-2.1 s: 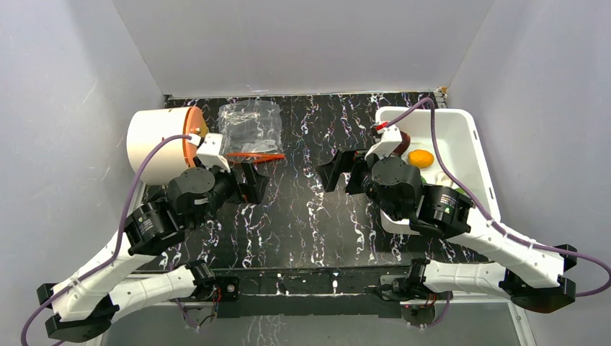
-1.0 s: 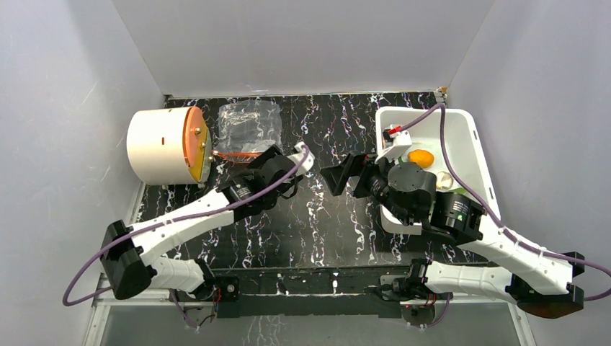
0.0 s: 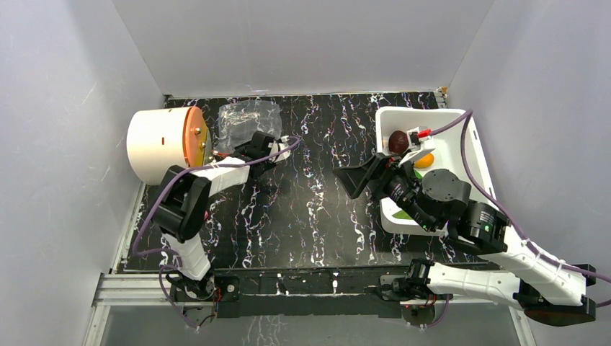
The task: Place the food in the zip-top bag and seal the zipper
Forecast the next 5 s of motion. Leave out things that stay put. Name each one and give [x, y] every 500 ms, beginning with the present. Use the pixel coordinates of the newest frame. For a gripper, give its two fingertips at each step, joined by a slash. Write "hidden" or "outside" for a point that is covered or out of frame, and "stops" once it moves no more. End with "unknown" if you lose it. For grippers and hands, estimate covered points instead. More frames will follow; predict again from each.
clear zip-top bag with orange zipper: [250, 130] [248, 129] [246, 126] [268, 121] [292, 134] [297, 143] [285, 156] [267, 173] [271, 173] [277, 171] [285, 161]
robot's left gripper: [241, 151]/[248, 164] [243, 146]/[246, 154] [246, 149]/[246, 149] [251, 137]/[251, 137] [256, 134]/[256, 134] [269, 155]/[269, 155] [271, 169]/[271, 169] [271, 175]/[271, 175] [272, 179]/[272, 179] [264, 173]/[264, 173] [260, 167]/[274, 168]
robot's right gripper: [334, 170]/[359, 166] [332, 171]/[356, 166] [330, 171]/[354, 166] [326, 176]/[350, 172] [312, 177]/[327, 178] [281, 176]/[294, 177] [268, 163]/[281, 166] [276, 166]/[286, 167] [283, 171]/[286, 171] [305, 160]/[305, 160] [307, 158]/[307, 158]

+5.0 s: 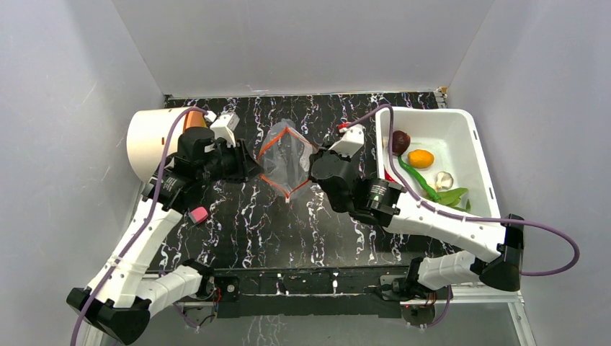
clear zip-top bag with orange zipper: [285, 161] [285, 164] [281, 172] [277, 179] [275, 186] [275, 190] [277, 189] [278, 189] [275, 186] [272, 182] [264, 182]
robot's left gripper: [258, 169]/[262, 169] [263, 157]/[281, 161] [266, 160]/[273, 161] [259, 160]/[259, 160] [266, 170]/[266, 170] [258, 171]/[270, 174] [262, 179]/[272, 182] [267, 183]/[277, 185] [272, 185]/[272, 185] [257, 171]/[257, 171] [254, 179]/[254, 179]
robot's right gripper: [312, 156]/[312, 156] [295, 159]/[295, 159] [290, 163]/[290, 163] [302, 179]/[302, 179] [293, 182]/[293, 182] [295, 185]/[295, 185] [295, 184]/[295, 184] [295, 183]/[295, 183] [298, 183]/[298, 183] [305, 184]/[305, 184] [282, 179]/[299, 180]

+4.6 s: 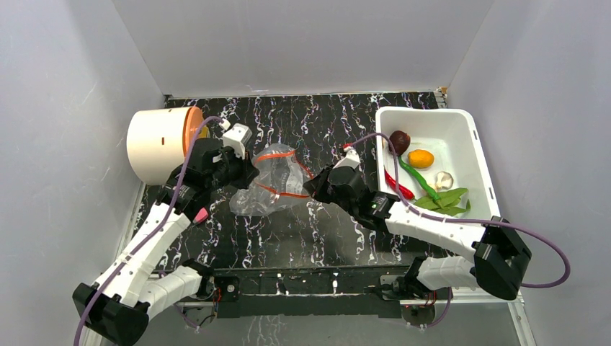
clear zip-top bag with orange zipper: [269, 182] [263, 182] [259, 182] [261, 179] [260, 176] stops
dark red round fruit: [399, 142] [399, 142] [399, 142] hidden [399, 142] [399, 142] [399, 142] [399, 142] [401, 142] [407, 137] [409, 117]
robot's left gripper: [258, 171]/[258, 171] [254, 179]/[254, 179] stops
robot's right gripper: [306, 184]/[306, 184] [283, 180]/[299, 180] [306, 140]/[334, 140] [365, 117]/[394, 121] [403, 118]/[426, 127] [397, 128]/[421, 137] [393, 136]/[415, 143] [390, 141]/[411, 147] [393, 141]/[408, 145] [398, 141]/[414, 146] [412, 112]/[429, 120]

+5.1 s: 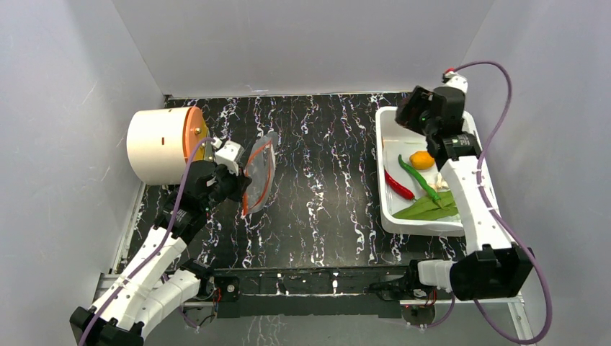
clear zip-top bag with orange zipper: [260, 174] [262, 170] [262, 173] [259, 173] [254, 175] [251, 182] [254, 189] [253, 187] [261, 185] [270, 185] [273, 185]
dark red round fruit: [410, 114] [328, 134] [280, 170] [267, 180] [272, 178] [279, 177] [280, 172] [283, 180] [284, 189] [283, 196] [277, 195]
robot's left gripper: [251, 179]/[251, 179] [253, 174]/[253, 174] [258, 175]/[258, 175] [258, 175]/[258, 175] [260, 176]/[260, 176] [267, 181]/[267, 181] [271, 187]/[271, 187] [272, 186]/[272, 186] [274, 184]/[274, 184] stops
robot's right gripper: [400, 111]/[417, 118] [324, 136]/[339, 136] [278, 177]/[288, 174] [261, 185]/[274, 184] [269, 181]/[282, 182] [274, 180]/[289, 182] [274, 176]/[290, 176] [278, 185]/[295, 184] [277, 180]/[298, 181] [288, 174]/[305, 175] [298, 189]/[313, 191]

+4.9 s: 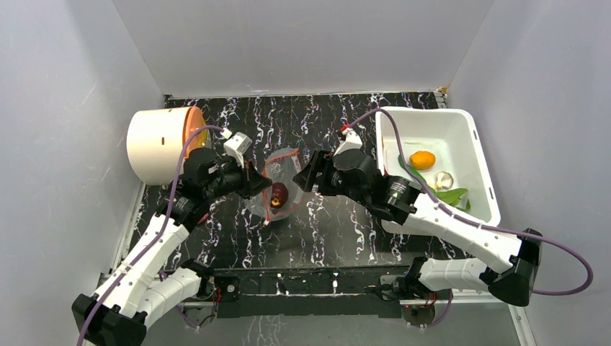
dark red round fruit: [279, 195] [271, 195] [264, 196] [267, 200] [265, 199] stops
robot's left gripper: [272, 182]/[272, 182] [272, 180]/[272, 180] [261, 170]/[261, 170] [261, 183]/[261, 183] stops
robot's right gripper: [296, 179]/[312, 180] [303, 190]/[305, 191] [308, 186]/[308, 186] [291, 186]/[304, 185] [318, 142]/[339, 142] [389, 123]/[413, 131] [422, 139]/[443, 153] [422, 145]/[437, 162] [420, 146]/[431, 165] [419, 150]/[427, 166] [417, 156]/[424, 170]

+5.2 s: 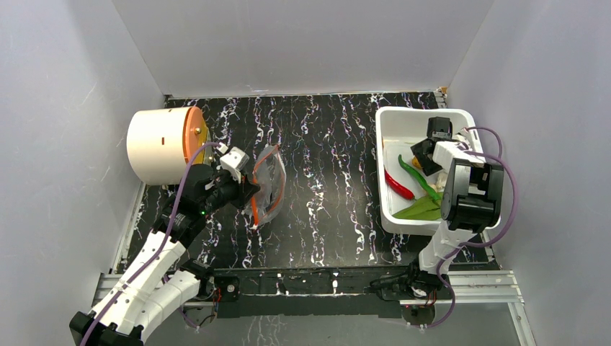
orange oval fruit: [423, 160] [424, 149] [399, 137] [345, 147] [295, 177] [272, 184] [276, 184] [276, 191] [274, 201] [274, 197] [277, 187]
robot's left gripper: [260, 187]/[260, 187] [260, 186]/[260, 186] [259, 187]/[259, 187] [260, 187]/[260, 187] [260, 188]/[260, 188] [260, 188]/[260, 188] [260, 188]/[260, 188] [261, 188]/[261, 188] [261, 188]/[261, 188] [259, 168]/[259, 168] [260, 175]/[260, 175]
robot's right gripper: [418, 156]/[424, 168] [419, 144]/[428, 156] [381, 134]/[393, 141] [328, 160]/[341, 161] [283, 191]/[295, 190] [265, 194]/[277, 194] [269, 193]/[283, 194] [270, 191]/[287, 193] [269, 192]/[285, 193] [278, 172]/[295, 171] [327, 133]/[350, 133]

